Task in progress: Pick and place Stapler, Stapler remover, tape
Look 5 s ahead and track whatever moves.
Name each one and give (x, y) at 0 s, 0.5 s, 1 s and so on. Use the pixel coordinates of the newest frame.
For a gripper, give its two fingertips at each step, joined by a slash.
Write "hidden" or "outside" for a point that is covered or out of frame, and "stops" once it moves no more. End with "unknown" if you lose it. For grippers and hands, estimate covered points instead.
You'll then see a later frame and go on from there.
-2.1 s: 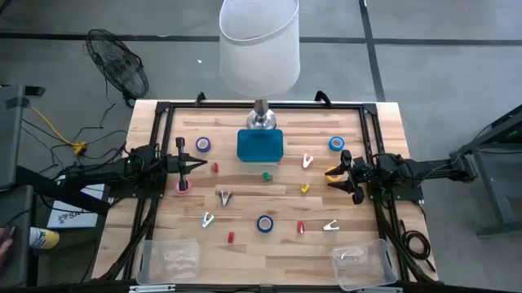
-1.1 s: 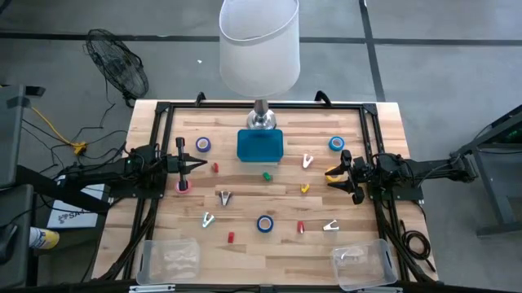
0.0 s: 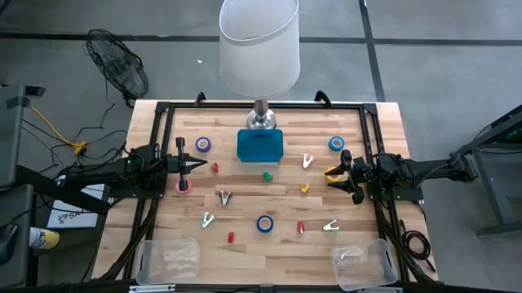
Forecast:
robot's right gripper: (327, 184)/(325, 175) (327, 184)/(325, 174) (326, 177)/(325, 169) (326, 165)/(326, 159) (326, 164)/(326, 159) (332, 155)/(337, 151) (332, 153)/(340, 151) (334, 151)/(341, 147) (333, 151)/(340, 146) (332, 149)/(338, 144) (330, 151)/(335, 145)

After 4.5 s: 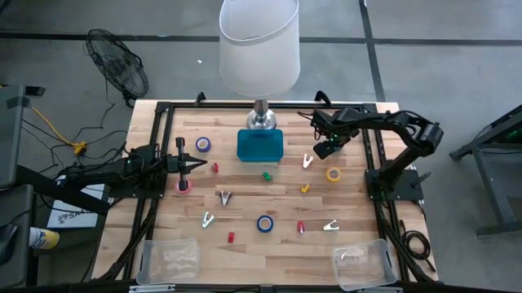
light blue tape roll: hidden hidden (338, 145) hidden hidden (272, 143) (272, 144) hidden hidden hidden (274, 150)
robot's right gripper: (332, 149)/(338, 144) (330, 151)/(335, 145) (332, 150)/(336, 146) (329, 152)/(330, 151) (294, 149)/(295, 148) (268, 149)/(268, 148) (268, 149)/(269, 148) (268, 149)/(269, 148) (270, 150)/(273, 149) (270, 152)/(276, 148) (305, 156)/(312, 152)

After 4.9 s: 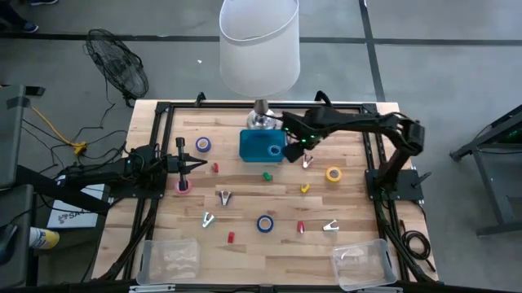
yellow tape roll: (334, 174) (334, 174) (334, 174) hidden hidden hidden hidden hidden hidden (276, 148) (275, 149)
robot's right gripper: (299, 153)/(305, 148) (324, 172)/(331, 168) (326, 180)/(332, 175) (327, 180)/(332, 176) (326, 180)/(329, 177) (314, 175)/(315, 174) (293, 163)/(293, 162) (275, 152)/(275, 150) (273, 151)/(274, 149) (272, 152)/(272, 151) (270, 155)/(272, 153)

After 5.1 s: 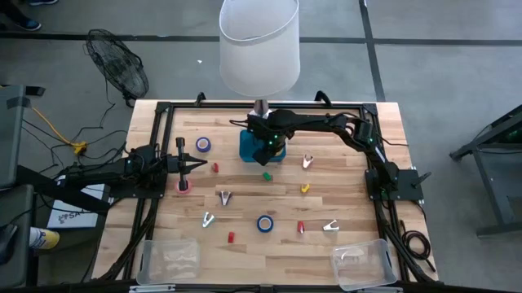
robot's right gripper: (270, 155)/(273, 152) (269, 151)/(273, 147) (269, 164)/(272, 159) (272, 191)/(272, 184) (280, 220)/(276, 214) (274, 231)/(269, 226) (270, 231)/(266, 225) (271, 229)/(268, 225) (267, 220)/(266, 219) (257, 176)/(256, 174) (255, 148)/(256, 146)

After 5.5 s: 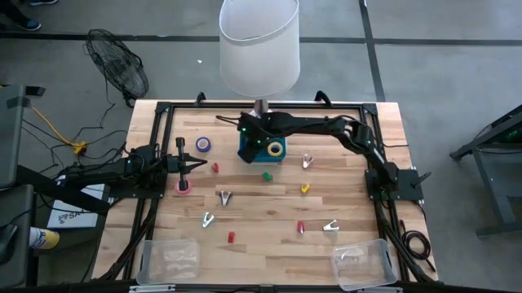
robot's right gripper: (251, 148)/(252, 146) (249, 150)/(251, 149) (249, 153)/(253, 150) (257, 151)/(262, 147) (283, 140)/(289, 135) (297, 147)/(303, 143) (308, 156)/(316, 153) (305, 161)/(312, 160) (300, 166)/(311, 167) (301, 160)/(311, 163) (302, 157)/(313, 159)

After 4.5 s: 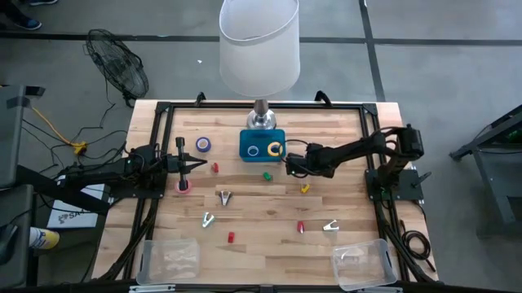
robot's right gripper: (301, 160)/(311, 163) (302, 157)/(313, 159) (305, 159)/(312, 159) (305, 166)/(309, 166) (310, 184)/(314, 183) (342, 229)/(345, 226) (367, 260)/(368, 255) (363, 272)/(362, 266) (358, 266)/(354, 259) (359, 267)/(353, 255) (368, 267)/(361, 256)

